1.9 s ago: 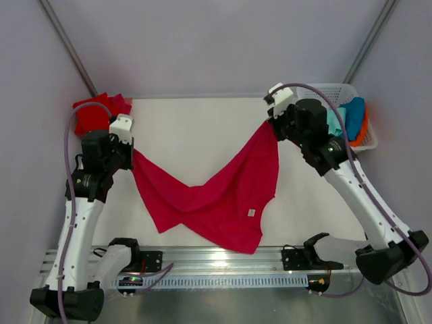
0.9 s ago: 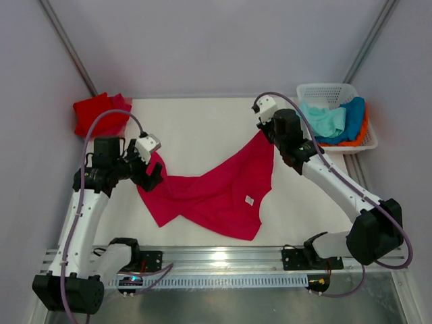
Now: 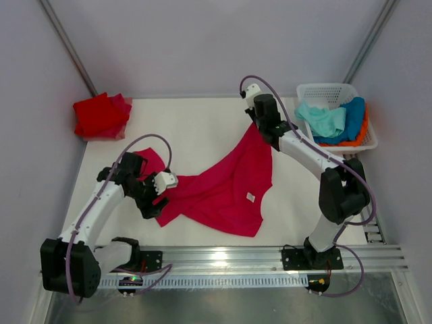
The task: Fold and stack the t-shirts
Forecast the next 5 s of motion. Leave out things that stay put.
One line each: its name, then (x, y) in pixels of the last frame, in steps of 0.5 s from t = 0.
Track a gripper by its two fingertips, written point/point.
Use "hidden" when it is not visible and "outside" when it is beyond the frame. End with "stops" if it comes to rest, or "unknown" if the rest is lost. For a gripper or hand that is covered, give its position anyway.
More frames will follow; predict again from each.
crimson t-shirt: (217, 188) (217, 188) (217, 188) (217, 188) (217, 188) (219, 185) (207, 172) (213, 139) (218, 133) (276, 165) (325, 193)
robot's left gripper: (154, 199)/(160, 216) (160, 211)/(165, 228) (160, 212)/(166, 227) (160, 215)/(166, 230) (163, 223)/(163, 223) (165, 175)/(165, 175) (122, 120)/(122, 120) (112, 112)/(113, 112) (79, 114)/(81, 114) (73, 128)/(76, 128) (110, 139)/(140, 152)
robot's right gripper: (263, 113)/(263, 113) (263, 114)/(263, 114) (263, 116)/(263, 116) (264, 117)/(264, 117) (264, 117)/(264, 117) (264, 117)/(264, 117) (270, 111)/(270, 111) (302, 53)/(302, 53) (343, 68)/(343, 68) (349, 96)/(349, 96) (331, 102)/(331, 102)

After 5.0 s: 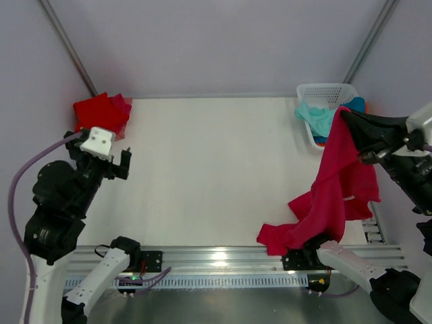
crimson t-shirt: (327, 193) (307, 190) (291, 188) (290, 188) (288, 188) (288, 188) (287, 188) (287, 188) (266, 175) (237, 156) (246, 159)
robot's left gripper: (98, 135)/(130, 146) (171, 164)/(185, 182) (217, 175)/(222, 188) (247, 177)/(251, 189) (268, 173)/(273, 178) (248, 179)/(251, 192) (252, 178)/(255, 190) (265, 177)/(265, 177) (241, 174)/(241, 174) (193, 147)/(193, 147) (147, 111)/(147, 111)
robot's right gripper: (339, 104)/(339, 104) (294, 89)/(294, 89) (291, 87)/(291, 87) (290, 87)/(290, 87) (284, 86)/(284, 86) (286, 84)/(286, 84) (284, 85)/(284, 85) (281, 85)/(281, 85) (285, 83)/(285, 83) (300, 74)/(300, 74) (308, 74)/(308, 74)

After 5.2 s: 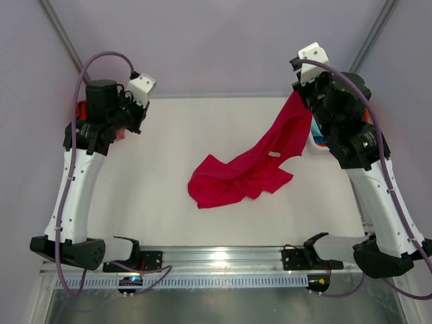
crimson t-shirt: (252, 163) (251, 163) (250, 165) (249, 166) (249, 167) (248, 167) (244, 164) (239, 160) (227, 145) (225, 139) (231, 137)
robot's left gripper: (146, 116)/(147, 116) (188, 141)/(197, 151) (203, 144)/(210, 152) (203, 148)/(210, 155) (205, 149)/(213, 153) (208, 156)/(216, 159) (215, 167)/(215, 167) (186, 119)/(186, 119) (146, 101)/(146, 101) (110, 101)/(110, 101) (93, 106)/(93, 106)
robot's right gripper: (308, 76)/(308, 76) (304, 78)/(304, 78) (301, 88)/(301, 88) (300, 95)/(300, 95) (297, 98)/(297, 98) (296, 98)/(296, 98) (297, 98)/(297, 98) (300, 96)/(300, 96) (311, 76)/(311, 76) (338, 55)/(338, 55) (377, 57)/(377, 57)

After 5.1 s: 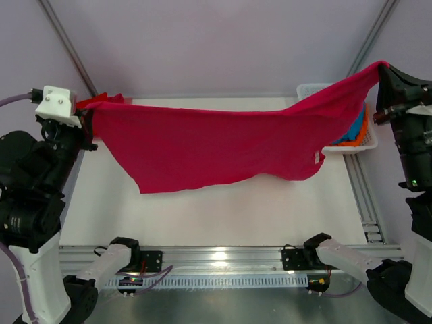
crimson t-shirt: (232, 136) (242, 181) (246, 224) (241, 262) (252, 235) (229, 186) (221, 158) (221, 156) stops
robot's left gripper: (92, 108)/(92, 108) (70, 140)/(70, 140) (69, 164)/(69, 164) (48, 203)/(48, 203) (78, 161)/(78, 161) (117, 115)/(117, 115) (149, 97)/(149, 97) (152, 99)/(153, 99) (152, 100)/(153, 100) (139, 97)/(158, 100) (129, 80)/(152, 82)
robot's right gripper: (379, 59)/(379, 59) (396, 96)/(396, 96) (429, 172)/(429, 172) outside (423, 179)/(423, 179) (317, 77)/(317, 77) (286, 73)/(286, 73) (273, 73)/(273, 73) (269, 80)/(271, 79) (266, 72)/(283, 63) (282, 55)/(307, 43)

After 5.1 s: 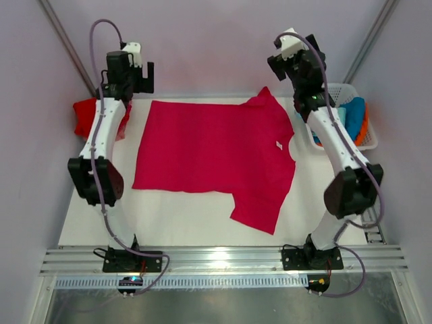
crimson t-shirt: (219, 155) (219, 155) (219, 155) (219, 155) (219, 155) (219, 155) (219, 156) (221, 162) (223, 169) stops
robot's left gripper: (127, 82)/(151, 84) (140, 149)/(161, 152) (146, 152)/(165, 155) (152, 158)/(170, 161) (149, 160)/(167, 163) (147, 166)/(165, 169) (144, 170)/(161, 174) (140, 181)/(157, 187) (135, 191)/(153, 198) (142, 156)/(160, 163) (149, 154)/(166, 158)
robot's right gripper: (281, 62)/(306, 48) (269, 157)/(283, 142) (266, 162)/(279, 149) (266, 166)/(277, 154) (271, 169)/(282, 157) (272, 176)/(283, 165) (272, 178)/(284, 167) (278, 187)/(289, 175) (287, 200)/(298, 187) (274, 157)/(290, 144) (271, 155)/(286, 144)

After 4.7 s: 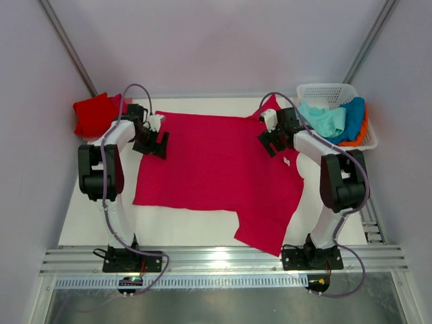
crimson t-shirt: (223, 171) (223, 171) (224, 179) stops
robot's left gripper: (149, 154)/(165, 158) (147, 156)/(164, 161) (142, 170)/(160, 176) (145, 154)/(163, 159) (161, 129)/(177, 133) (167, 141)/(182, 144) (170, 135)/(185, 138) (169, 130)/(185, 133) (167, 129)/(183, 132) (157, 122)/(176, 126) (152, 131)/(171, 136)
robot's right gripper: (270, 152)/(286, 140) (272, 158)/(287, 147) (274, 166)/(289, 154) (273, 159)/(290, 146) (263, 135)/(281, 123) (262, 143)/(278, 132) (263, 140)/(280, 129) (263, 133)/(280, 122) (262, 129)/(280, 120) (258, 130)/(273, 119) (257, 128)/(268, 118)

